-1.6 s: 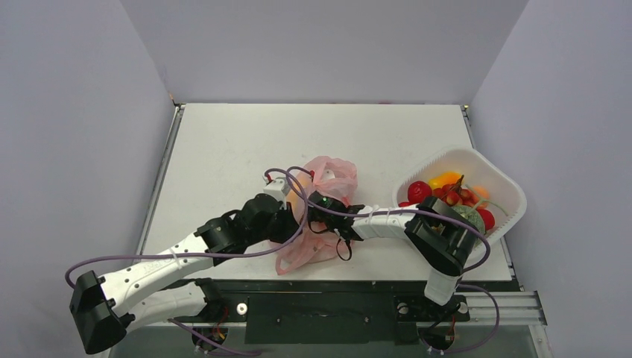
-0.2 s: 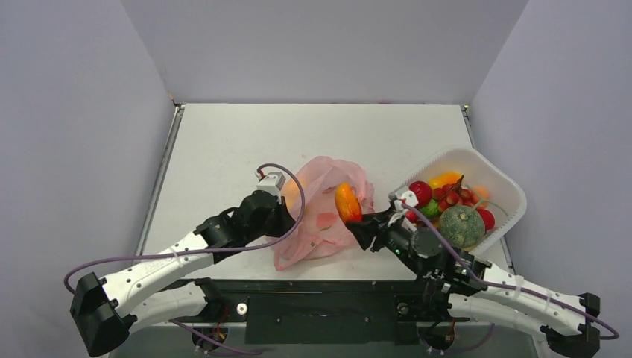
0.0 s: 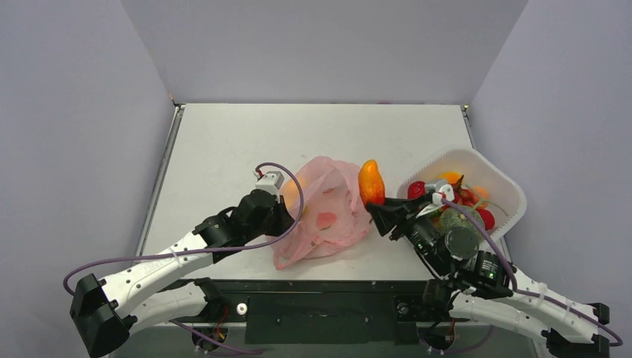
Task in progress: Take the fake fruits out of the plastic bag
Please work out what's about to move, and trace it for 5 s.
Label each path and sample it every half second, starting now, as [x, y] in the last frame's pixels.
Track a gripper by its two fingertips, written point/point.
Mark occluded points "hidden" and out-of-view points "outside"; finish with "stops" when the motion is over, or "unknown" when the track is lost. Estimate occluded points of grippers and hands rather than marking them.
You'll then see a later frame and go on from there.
pink plastic bag: [322, 212] [323, 211] [324, 211] [325, 211] [325, 211] [325, 211] [326, 210] [324, 206] [319, 203] [314, 200] [311, 199]
orange-red mango: [371, 184] hidden hidden hidden hidden [434, 179] stops
robot's right gripper: [367, 202]/[376, 198] [418, 157]/[429, 162] [432, 169]/[440, 176] [433, 173]/[446, 184] [415, 162]/[435, 174] [357, 185]/[375, 178] [326, 220]/[334, 215] [320, 200]/[332, 198] [319, 187]/[339, 188] [309, 172]/[326, 174] [309, 172]/[319, 173]

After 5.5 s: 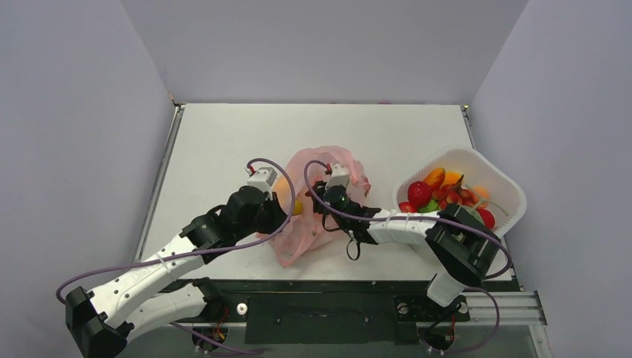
dark red fig-shaped fruit: hidden [320, 200] [360, 168] [419, 169] hidden hidden [428, 215] stops
pale orange fruit: [282, 188] [282, 188] [282, 188] [283, 188] [285, 188] [285, 189] [285, 191] [286, 190] [287, 191] [296, 184] [291, 190]
robot's left gripper: [287, 217]/[289, 217] [286, 217]/[287, 218] [285, 218]/[287, 219] [286, 219]/[288, 219] [286, 220]/[288, 220] [286, 220]/[287, 220] [279, 223]/[281, 223] [272, 224]/[274, 225] [273, 225]/[275, 225] [305, 214]/[307, 215] [272, 237]/[273, 237]
robot's right gripper: [314, 196]/[323, 194] [315, 207]/[325, 202] [361, 168]/[372, 165] [424, 187]/[435, 192] [429, 216]/[438, 224] [420, 203]/[440, 217] [342, 200]/[364, 193] [299, 224]/[313, 215] [296, 225]/[305, 220] [306, 222]/[320, 217] [298, 224]/[317, 217]

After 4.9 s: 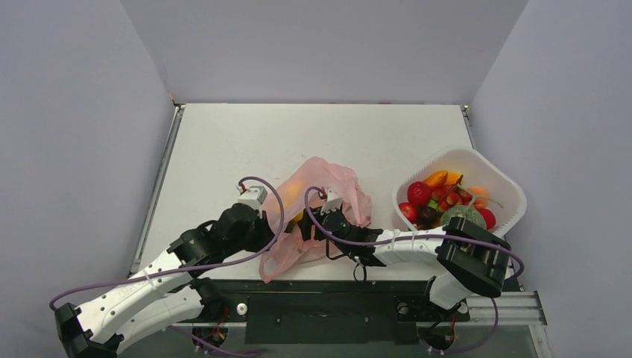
yellow oblong fruit: [298, 215] [300, 209] hidden hidden [298, 223] [303, 216] [334, 188] [430, 158] hidden hidden [439, 241]
robot's left gripper: [275, 237]/[276, 237] [271, 236]/[272, 237] [271, 236]/[272, 236] [271, 236]/[273, 237] [271, 234]/[273, 234] [273, 230]/[274, 231] [274, 232]/[276, 232] [281, 226]/[282, 226] [288, 228]/[290, 228] [287, 229]/[289, 229] [291, 224]/[293, 224]
robot's right gripper: [299, 223]/[318, 216] [290, 223]/[310, 212] [286, 219]/[301, 206] [290, 218]/[302, 208] [303, 234]/[315, 225] [308, 236]/[320, 226] [332, 208]/[346, 201] [417, 175]/[435, 180] [431, 190]/[447, 195] [425, 207]/[440, 214] [418, 198]/[444, 207]

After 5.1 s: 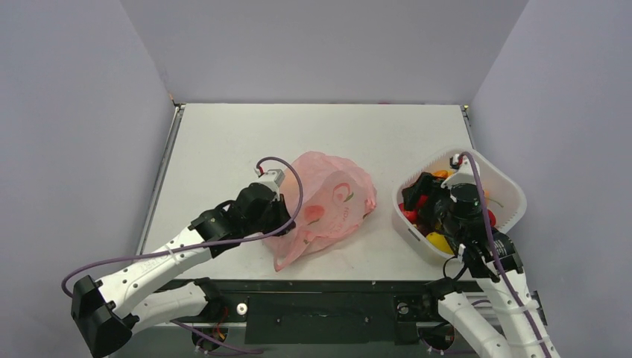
pink plastic bag: [320, 206] [311, 211] [309, 216] [307, 226] [304, 225] [302, 225] [304, 224] [303, 224] [299, 223] [296, 223] [292, 223]
pale orange fruit: hidden hidden hidden hidden [268, 204] [268, 202] [272, 202] [281, 204] [276, 199] [273, 196] [268, 196]
robot's left gripper: [293, 223]/[295, 223] [272, 236]/[274, 236] [279, 234]/[280, 234] [274, 239]/[275, 239] [267, 243]/[268, 243] [263, 244]/[265, 244] [323, 202]/[325, 202] [276, 248]/[278, 248] stops
robot's right gripper: [402, 191]/[428, 195] [308, 226]/[322, 215] [298, 229]/[310, 222] [301, 227]/[320, 218] [285, 227]/[309, 216] [271, 240]/[292, 226] [305, 213]/[329, 208] [307, 214]/[332, 208] [290, 222]/[313, 210] [287, 212]/[314, 205] [286, 209]/[312, 205]

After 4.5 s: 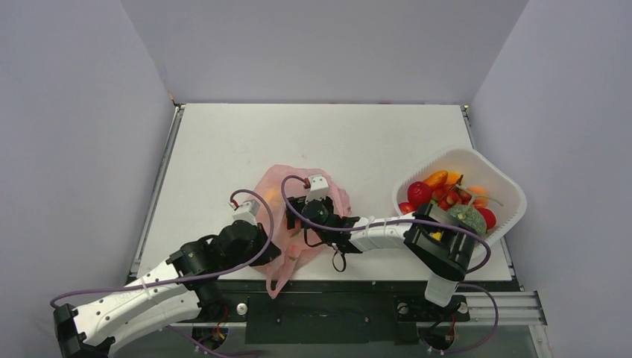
pink plastic bag: [296, 223] [292, 223] [287, 223] [283, 222] [279, 220] [283, 219] [291, 231] [279, 232] [272, 232] [265, 232] [299, 224]
pale orange fruit: [273, 196] [268, 196] [264, 196] [261, 196] hidden hidden hidden [257, 212] [250, 212] [243, 212] hidden
robot's left gripper: [278, 251]/[280, 251] [277, 250]/[278, 250] [277, 251]/[279, 251] [278, 249]/[280, 248] [278, 249]/[280, 248] [285, 230]/[287, 230] [278, 256]/[280, 255] [263, 256]/[264, 255] [265, 256]/[266, 256] [265, 256]/[267, 256] [320, 211]/[321, 211]
robot's right gripper: [287, 212]/[313, 205] [287, 209]/[313, 206] [284, 208]/[310, 203] [276, 202]/[299, 196] [282, 200]/[289, 197] [304, 206]/[315, 203] [299, 213]/[319, 206] [277, 213]/[299, 202] [270, 209]/[291, 201] [277, 203]/[290, 197] [310, 190]/[327, 187]

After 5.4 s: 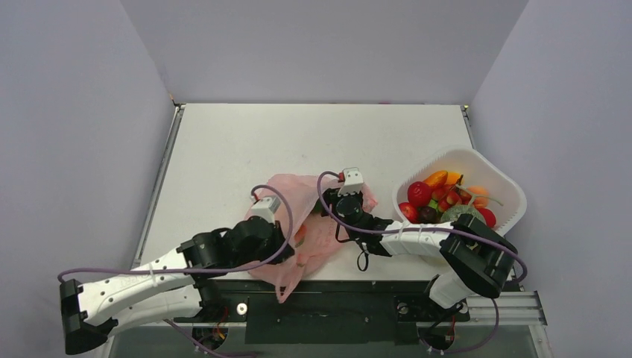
pink plastic bag: [304, 229] [293, 229] [290, 228] [286, 229] [279, 229] [276, 229] [274, 228] [272, 227] stops
pale orange fruit: hidden [271, 210] [270, 210] [268, 209] [266, 208] [265, 208] hidden hidden [258, 206] [256, 205] hidden
robot's left gripper: [292, 250]/[294, 250] [273, 260]/[274, 260] [274, 258]/[275, 257] [273, 258]/[275, 257] [273, 258]/[275, 258] [274, 259]/[275, 258] [270, 246]/[288, 245] [234, 218]/[263, 216] [239, 201]/[251, 196] [255, 207]/[262, 204] [268, 201]/[274, 198]
robot's right gripper: [323, 196]/[343, 193] [295, 216]/[313, 208] [288, 215]/[310, 204] [292, 213]/[315, 197] [292, 205]/[310, 193] [299, 199]/[303, 197] [288, 204]/[301, 197] [275, 213]/[289, 207] [265, 212]/[281, 209] [260, 215]/[277, 211] [266, 212]/[286, 208]

